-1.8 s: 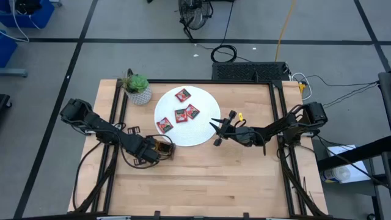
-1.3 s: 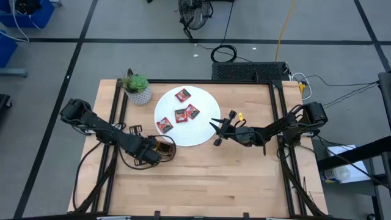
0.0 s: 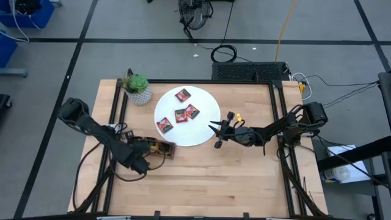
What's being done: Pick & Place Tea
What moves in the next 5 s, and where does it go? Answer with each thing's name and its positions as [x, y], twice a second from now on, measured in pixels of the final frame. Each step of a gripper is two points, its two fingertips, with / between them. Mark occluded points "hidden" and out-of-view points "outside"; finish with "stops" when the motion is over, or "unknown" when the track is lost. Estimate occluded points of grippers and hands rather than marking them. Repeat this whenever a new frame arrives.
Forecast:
robot's left gripper: [134, 148]/[134, 148] [137, 146]/[137, 146] [135, 148]/[135, 148] [136, 145]/[136, 145] [134, 142]/[134, 142] [138, 145]/[138, 145] [140, 141]/[140, 141] [138, 142]/[138, 142] [138, 147]/[138, 147] [142, 141]/[142, 141] [142, 138]/[142, 138]

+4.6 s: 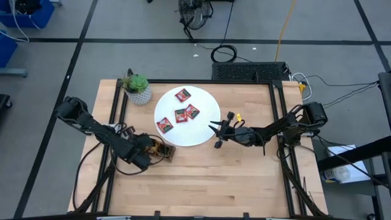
robot's left gripper: [141, 141]/[142, 141] [144, 137]/[144, 137] [159, 133]/[159, 134] [152, 120]/[152, 123] [151, 116]/[152, 121] stops
robot's right gripper: [208, 124]/[209, 122] [208, 124]/[209, 122] [208, 124]/[209, 122] [199, 120]/[201, 113] [182, 96]/[184, 88] [180, 95]/[183, 88] [183, 103]/[186, 97] [193, 110]/[193, 105] [199, 113]/[200, 106] [199, 116]/[199, 111] [187, 114]/[187, 114]

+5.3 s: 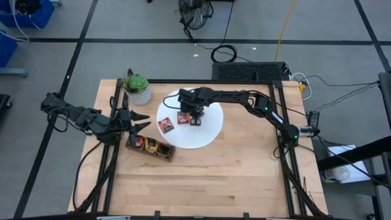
white round plate: [190, 118] [195, 119] [196, 120] [196, 120] [198, 121] [200, 122] stops
red tea packet: [196, 114] [202, 116] [204, 118] [205, 120] [207, 121] [210, 122] stops
red tea packet: [166, 125] [170, 126] [171, 126] [171, 126] [173, 126] stops
red tea packet: [183, 117] [188, 118] [189, 119] [189, 119] [191, 120] stops
robot's right gripper: [195, 114]/[195, 114] [201, 114]/[201, 114] [202, 110]/[202, 110] [206, 122]/[206, 122] [200, 120]/[199, 114] [203, 122]/[202, 116] [206, 121]/[206, 119] [207, 116]/[207, 114] [210, 126]/[211, 118] [212, 125]/[212, 121] [210, 118]/[210, 118]

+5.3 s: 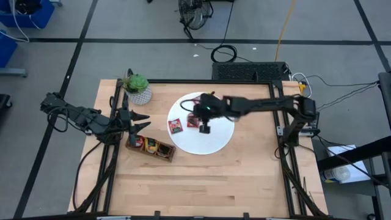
red tea packet: hidden hidden [182, 107] [183, 105] [182, 104] [182, 104] [182, 103] [182, 103] [170, 101] hidden hidden
robot's left gripper: [151, 116]/[153, 122] [150, 106]/[152, 111] [174, 104]/[177, 108] [178, 106]/[181, 111] [178, 105]/[181, 110] [177, 102]/[181, 106] [178, 104]/[178, 104] [176, 103]/[177, 105] [164, 98]/[164, 98] [169, 120]/[169, 120] [136, 138]/[136, 138]
robot's right gripper: [194, 116]/[194, 116] [185, 113]/[185, 113] [182, 103]/[182, 103] [183, 101]/[183, 101] [183, 100]/[183, 99] [182, 102]/[182, 101] [182, 102]/[182, 101] [183, 101]/[183, 100] [181, 106]/[183, 103] [183, 111]/[184, 108] [183, 111]/[184, 108]

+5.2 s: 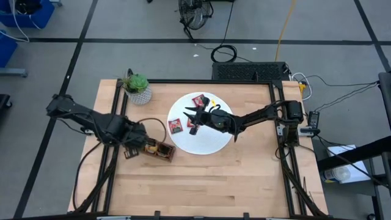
robot's left gripper: [130, 140]/[130, 140] [132, 142]/[132, 142] [134, 140]/[134, 141] [135, 137]/[135, 140] [134, 139]/[135, 145] [129, 148]/[129, 148] [133, 147]/[133, 147] [137, 150]/[137, 150] [135, 144]/[135, 144] [138, 139]/[138, 139] [132, 140]/[132, 140]

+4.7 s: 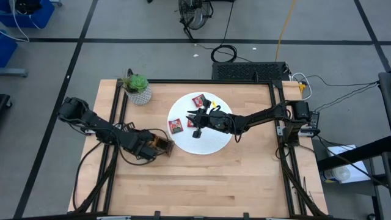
robot's left gripper: [137, 138]/[137, 139] [132, 142]/[132, 142] [135, 143]/[135, 143] [135, 137]/[135, 137] [135, 135]/[135, 135] [149, 131]/[150, 131] [164, 133]/[164, 141] [161, 117]/[163, 128] [174, 103]/[178, 112] [193, 100]/[196, 106] [199, 96]/[201, 102]
robot's right gripper: [185, 115]/[187, 112] [185, 115]/[187, 112] [185, 115]/[187, 112] [185, 115]/[187, 112] [185, 115]/[187, 112] [185, 117]/[187, 114] [189, 121]/[190, 117] [198, 108]/[200, 104] [192, 117]/[194, 111] [207, 117]/[209, 110] [212, 121]/[214, 114]

